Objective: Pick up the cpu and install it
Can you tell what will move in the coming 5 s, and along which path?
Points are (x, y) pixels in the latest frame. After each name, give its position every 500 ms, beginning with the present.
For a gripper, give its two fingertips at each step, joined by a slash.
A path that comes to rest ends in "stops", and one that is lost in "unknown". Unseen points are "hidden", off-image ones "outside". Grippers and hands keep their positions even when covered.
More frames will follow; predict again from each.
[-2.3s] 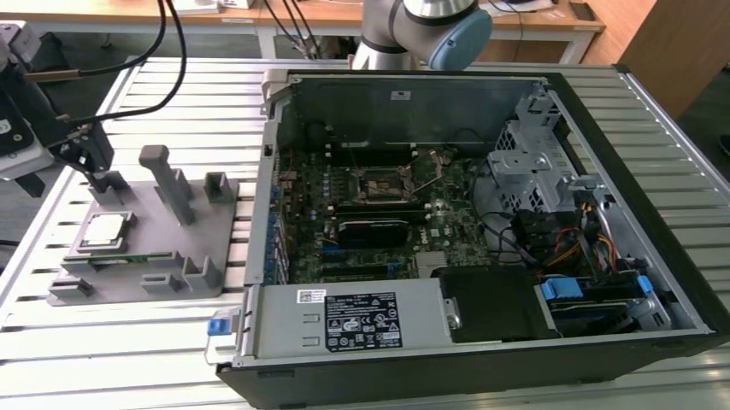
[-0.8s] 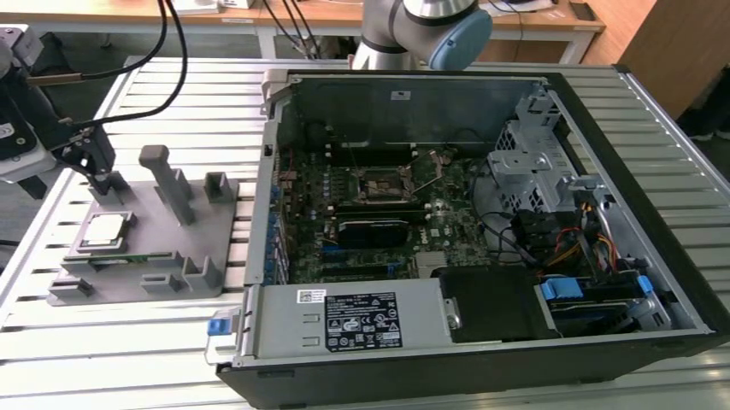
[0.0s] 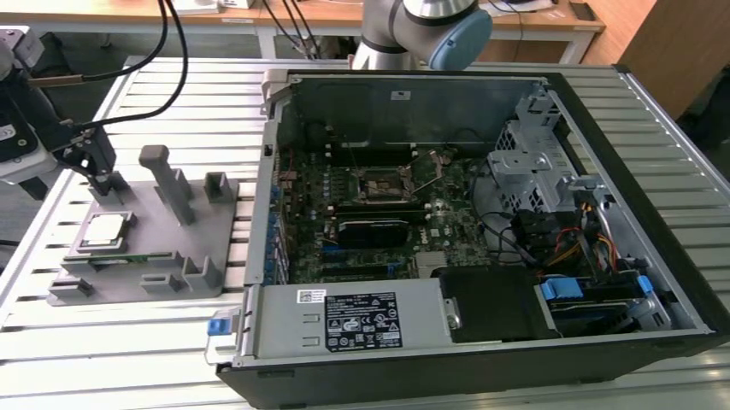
gripper: (105, 200)/(47, 204) (105, 200)/(48, 205) (105, 201)/(48, 205) (106, 201)/(49, 206) (106, 202)/(49, 206) (107, 203)/(50, 207) (107, 203)/(50, 207) (108, 204)/(52, 209) (110, 207)/(54, 211) (110, 210)/(54, 214) (110, 214)/(55, 217)

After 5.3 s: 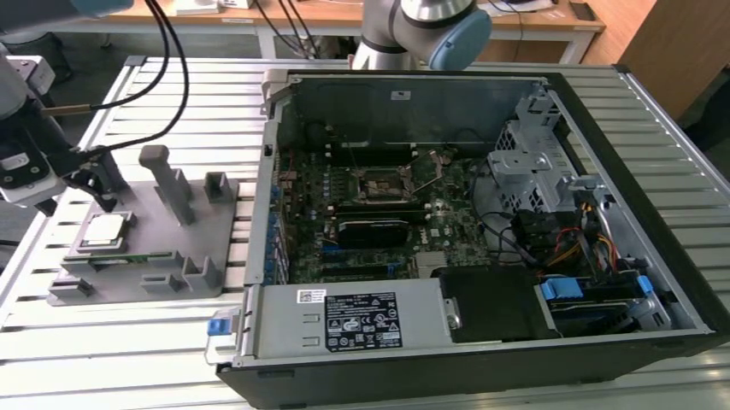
gripper: (110, 216)/(56, 220) (110, 221)/(63, 224) (113, 225)/(66, 228) (115, 226)/(69, 229) (117, 229)/(72, 232) (119, 232)/(75, 234) (121, 234)/(77, 236) (123, 236)/(80, 238) (125, 236)/(81, 238) (122, 237)/(85, 239) (120, 238)/(87, 239)

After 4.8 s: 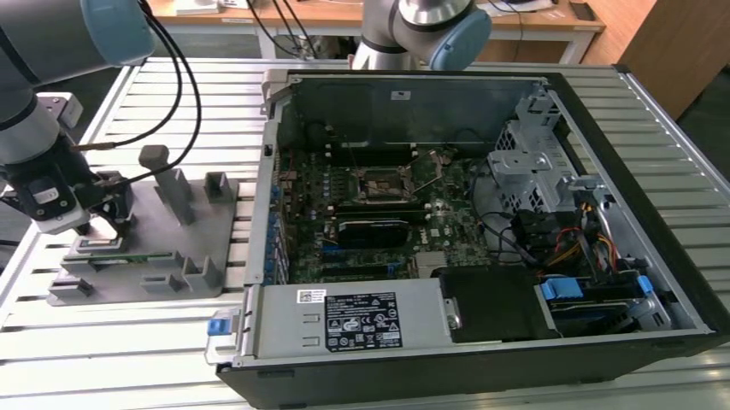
silver square CPU: (104, 230) (102, 229) (101, 227) (98, 224) (94, 220) (90, 216) (87, 213) (85, 210) (83, 208) (79, 205) (76, 202)
gripper: (122, 237)/(85, 239) (120, 237)/(87, 239) (119, 236)/(86, 237) (117, 233)/(84, 235) (113, 229)/(80, 231) (109, 223)/(74, 225) (108, 222)/(73, 223) (106, 220)/(71, 221) (103, 217)/(69, 219) (101, 214)/(66, 216) (98, 211)/(62, 212)

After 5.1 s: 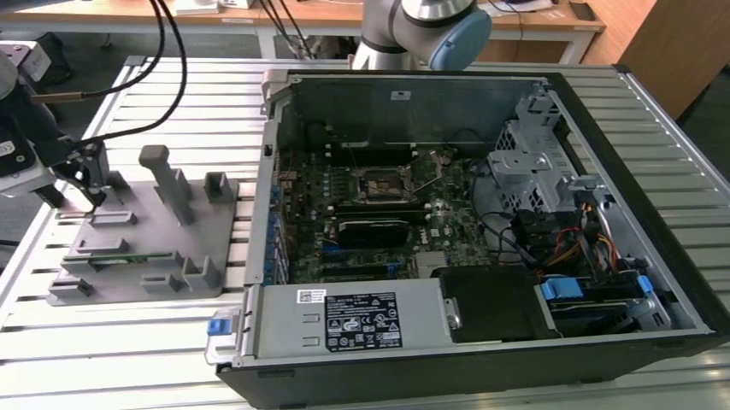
silver square CPU: (75, 202) (70, 195) (66, 191) (63, 187) (60, 184) (57, 180) (54, 177) (51, 173) (49, 171) (47, 168) (45, 166)
gripper: (98, 210)/(62, 211) (93, 204)/(57, 206) (90, 199)/(53, 200) (87, 195)/(50, 196) (84, 191)/(46, 192) (82, 188)/(44, 189) (80, 184)/(41, 185) (77, 181)/(38, 182) (76, 178)/(36, 179) (74, 175)/(34, 177) (73, 173)/(33, 174)

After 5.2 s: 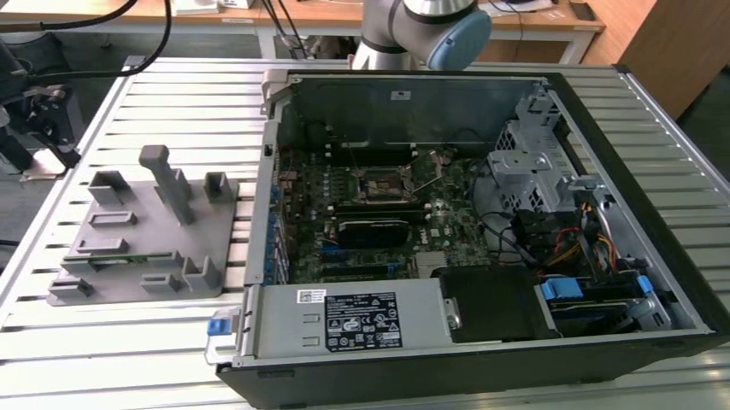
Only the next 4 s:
silver square CPU: (44, 165) (43, 162) (42, 159) (41, 157) (41, 154) (41, 151) (40, 148) stops
gripper: (72, 172)/(32, 173) (71, 170)/(31, 171) (70, 168)/(30, 169) (70, 165)/(29, 166) (69, 162)/(29, 163) (69, 160)/(28, 161) (68, 158)/(28, 158) stops

